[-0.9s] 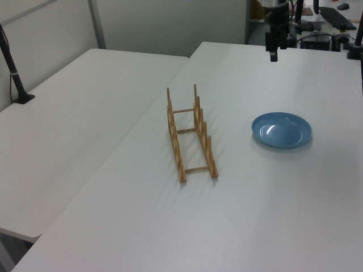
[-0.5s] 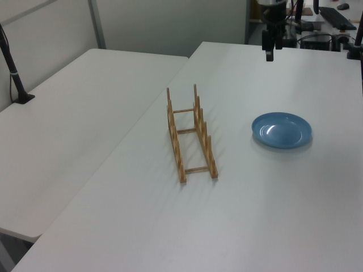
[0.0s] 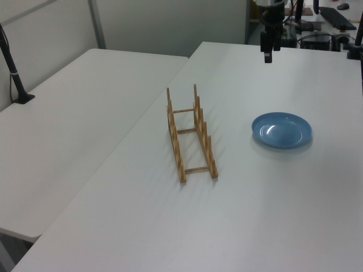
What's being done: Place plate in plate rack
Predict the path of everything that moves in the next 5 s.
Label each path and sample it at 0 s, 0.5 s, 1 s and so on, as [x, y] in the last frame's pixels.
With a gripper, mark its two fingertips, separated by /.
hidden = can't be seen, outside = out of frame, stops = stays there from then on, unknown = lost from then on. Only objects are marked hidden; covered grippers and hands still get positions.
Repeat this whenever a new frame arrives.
blue plate: [282, 130] [282, 130] [282, 130] [281, 130] [281, 127] [281, 128] [281, 131] [281, 131] [281, 131] [275, 132] [266, 124]
gripper: [276, 52]/[269, 63] [275, 58]/[269, 68] [271, 81]/[269, 90] [261, 103]/[260, 111] [261, 113]/[262, 120] [261, 113]/[262, 120] [260, 108]/[261, 116] [264, 106]/[265, 116] [266, 114]/[267, 122] [266, 118]/[267, 120] [263, 110]/[263, 110]

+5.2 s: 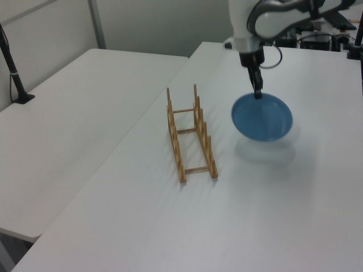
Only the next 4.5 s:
blue plate: [261, 117] [231, 75] [204, 64] [192, 69] [190, 75] [190, 86] [189, 97] [185, 102] stops
gripper: [258, 97]/[258, 98] [238, 58]/[238, 59] [218, 38]/[218, 39] [207, 46]/[207, 47] [207, 48]/[206, 50] [204, 61]/[204, 63] [203, 72]/[202, 75] [205, 67]/[193, 87] [215, 67]/[201, 82] [265, 54]/[255, 66]

